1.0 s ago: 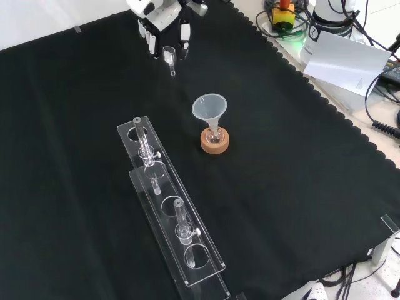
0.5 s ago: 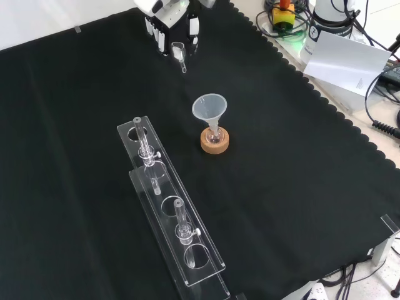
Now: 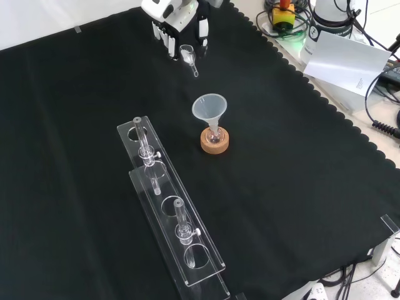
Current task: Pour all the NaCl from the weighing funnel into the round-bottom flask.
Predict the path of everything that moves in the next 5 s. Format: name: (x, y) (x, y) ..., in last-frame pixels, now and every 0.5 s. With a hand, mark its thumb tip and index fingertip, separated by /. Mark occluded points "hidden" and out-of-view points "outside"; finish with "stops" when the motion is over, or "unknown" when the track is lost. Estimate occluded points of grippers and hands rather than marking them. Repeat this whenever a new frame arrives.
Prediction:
glass weighing funnel: (189, 59) (193, 61) (194, 66) (196, 70) (197, 71) (198, 74) (197, 75) (198, 77) (199, 80) stops
white NaCl powder: (188, 58) (191, 59) (191, 64) (194, 67) (194, 68) (196, 73) (195, 73) (196, 75) (199, 81) (206, 99) (214, 132)
white robot hand: (203, 54)/(175, 59) (207, 55)/(179, 62) (208, 59)/(180, 69) (210, 63)/(183, 74) (210, 63)/(184, 76) (210, 67)/(184, 79) (209, 66)/(183, 80) (209, 67)/(183, 82) (209, 69)/(184, 84) stops

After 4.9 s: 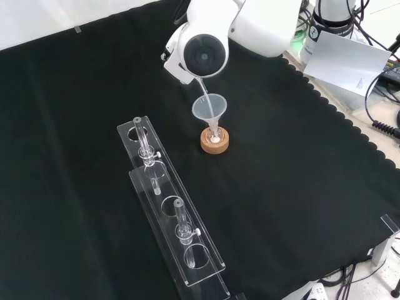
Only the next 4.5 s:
glass weighing funnel: (199, 79) (203, 83) (206, 87) hidden hidden hidden hidden hidden (204, 78) (198, 71)
white NaCl powder: (213, 129) (215, 138) stops
white robot hand: (209, 67)/(185, 84) (212, 71)/(190, 87) (215, 74)/(193, 90) (216, 77)/(195, 92) (217, 79)/(197, 95) (219, 82)/(199, 97) (220, 82)/(200, 97) (217, 76)/(196, 91) (213, 67)/(191, 83) (209, 61)/(186, 77)

